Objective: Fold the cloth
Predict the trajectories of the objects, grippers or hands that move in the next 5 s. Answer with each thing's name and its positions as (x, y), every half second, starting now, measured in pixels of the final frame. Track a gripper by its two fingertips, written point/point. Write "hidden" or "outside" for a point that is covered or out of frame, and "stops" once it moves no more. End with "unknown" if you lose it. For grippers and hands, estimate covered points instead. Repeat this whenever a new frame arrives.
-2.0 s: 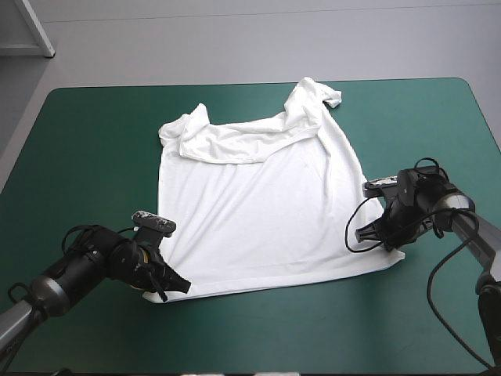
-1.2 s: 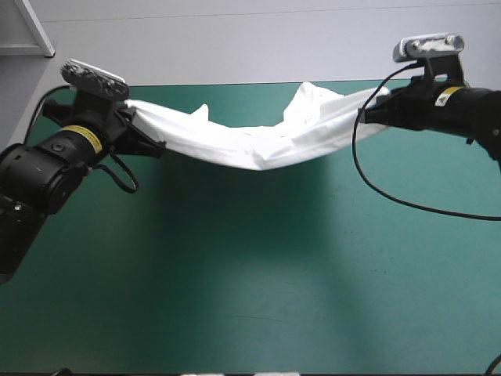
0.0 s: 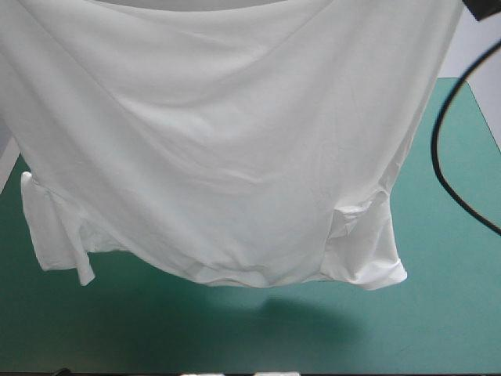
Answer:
white T-shirt: (221, 132) (247, 119) (253, 54) (280, 88) (270, 129) (260, 170) (255, 198) (257, 211) (258, 224) stops
left gripper: outside outside outside (134, 48)/(134, 48) (128, 136)/(128, 136) (123, 224)/(123, 224) (125, 266)/(120, 272) (135, 258)/(121, 277) (145, 247)/(123, 278) (154, 196)/(137, 221) (160, 163)/(148, 181)
right gripper: outside outside outside (363, 47)/(363, 47) (371, 135)/(371, 135) (379, 223)/(379, 223) (382, 268)/(384, 274) (380, 268)/(386, 287) (377, 268)/(388, 300) (381, 264)/(390, 297) (384, 255)/(393, 288)

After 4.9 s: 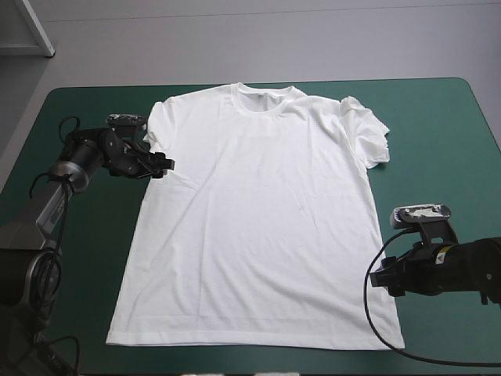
white T-shirt: (258, 224) (258, 224) (258, 224) (258, 224) (258, 224) (260, 196) (262, 157) (264, 118) (265, 75) (267, 110) (264, 154)
left gripper: (160, 160)/(148, 179) (159, 171)/(150, 185) (154, 180)/(154, 180) (154, 180)/(154, 180) (154, 180)/(154, 180) (144, 142)/(144, 142) (129, 90)/(129, 90) (115, 39)/(115, 39) (130, 14)/(130, 14) (148, 75)/(148, 75) (145, 172)/(145, 172)
right gripper: (383, 262)/(392, 295) (384, 233)/(393, 265) (366, 178)/(373, 204) (358, 166)/(362, 186) (361, 178)/(362, 183) (370, 145)/(370, 145) (382, 95)/(382, 95) (393, 45)/(393, 45) (386, 11)/(386, 11) (374, 69)/(374, 69) (380, 167)/(380, 167)

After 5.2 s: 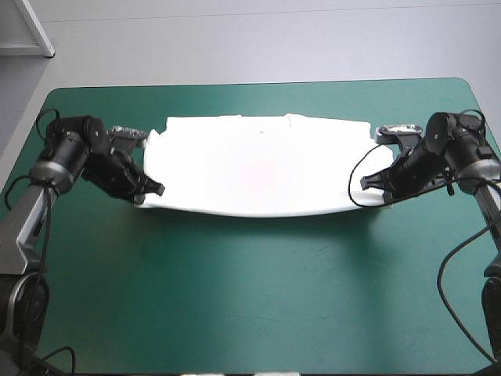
white T-shirt: (263, 164) (261, 203) (260, 206) (260, 208) (259, 209) (259, 209) (259, 209) (257, 208) (258, 207) stops
left gripper: (142, 201)/(142, 201) (132, 259)/(132, 259) (128, 226)/(124, 234) (124, 190)/(116, 207) (120, 154)/(108, 180) (134, 172)/(126, 194) (144, 190)/(142, 205) (136, 185)/(135, 191) (151, 185)/(151, 185) (183, 201)/(183, 201) (192, 189)/(185, 204)
right gripper: (384, 197)/(384, 197) (388, 249)/(388, 249) (385, 233)/(387, 243) (381, 215)/(386, 234) (377, 197)/(385, 226) (379, 197)/(387, 228) (380, 198)/(389, 230) (381, 198)/(390, 229) (382, 197)/(390, 228) (382, 197)/(391, 227) (389, 193)/(398, 223)

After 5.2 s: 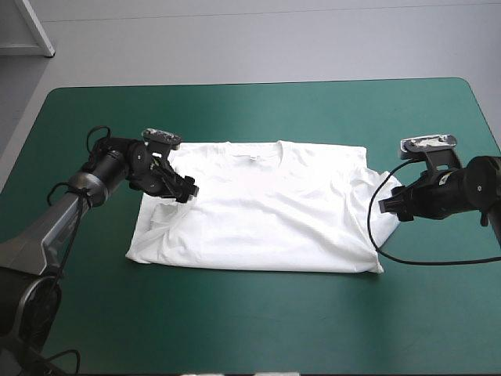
left gripper: (193, 182)/(183, 203) (166, 163)/(154, 190) (146, 171)/(131, 202) (142, 174)/(126, 205) (141, 173)/(125, 204) (141, 173)/(125, 204) (140, 173)/(125, 204) (141, 179)/(126, 210) (148, 211)/(132, 238) (164, 238)/(150, 260) (155, 251)/(155, 251)
right gripper: (391, 191)/(401, 221) (392, 182)/(399, 211) (383, 185)/(388, 208) (382, 190)/(384, 207) (387, 194)/(388, 194) (357, 190)/(360, 199) (326, 186)/(333, 203) (312, 190)/(321, 215) (351, 217)/(362, 247) (350, 225)/(362, 256) (348, 240)/(358, 266)

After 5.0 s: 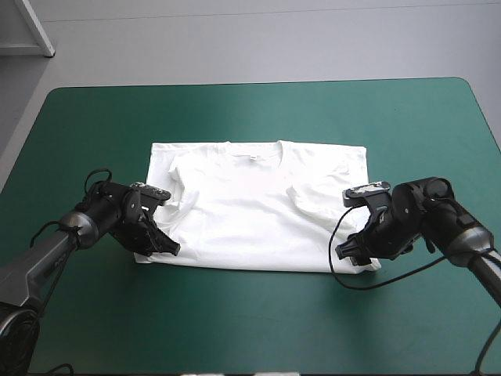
white T-shirt: (255, 208) (255, 208) (255, 208) (254, 204) (254, 186) (255, 173) (256, 163) stops
left gripper: (155, 251)/(155, 251) (155, 251)/(155, 251) (155, 251)/(155, 251) (144, 247)/(144, 247) (156, 199)/(156, 199) (164, 164)/(164, 164) (158, 147)/(158, 147) (162, 149)/(162, 149) (168, 116)/(156, 132) (201, 121)/(200, 122) (239, 152)/(239, 152)
right gripper: (348, 239)/(358, 266) (351, 260)/(355, 266) (358, 262)/(358, 262) (361, 251)/(361, 251) (352, 201)/(352, 201) (345, 164)/(345, 164) (339, 140)/(339, 140) (332, 145)/(332, 145) (319, 100)/(324, 121) (342, 121)/(349, 144) (384, 121)/(382, 143)

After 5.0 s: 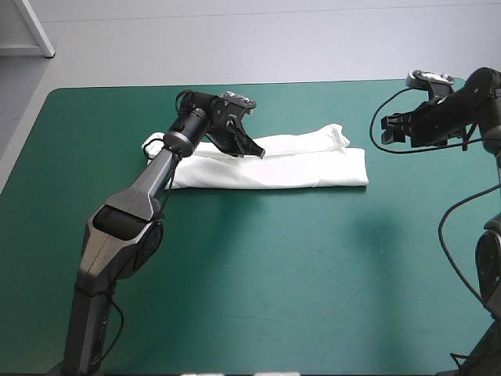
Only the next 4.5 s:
white T-shirt: (257, 162) (257, 162) (257, 162) (256, 162) (252, 162) (247, 158) (234, 152) (228, 152) (214, 150) (193, 160)
left gripper: (242, 155)/(242, 155) (243, 158)/(243, 158) (244, 162)/(244, 162) (244, 164)/(244, 164) (244, 164)/(244, 164) (244, 164)/(244, 164) (241, 160)/(241, 160) (205, 142)/(205, 142) (131, 145)/(131, 145) (115, 186)/(115, 186)
right gripper: (387, 121)/(385, 143) (375, 128)/(372, 150) (363, 135)/(358, 157) (349, 144)/(344, 163) (334, 154)/(333, 163) (328, 144)/(328, 150) (302, 117)/(302, 123) (278, 118)/(278, 123) (224, 123)/(224, 127) (167, 145)/(167, 149)

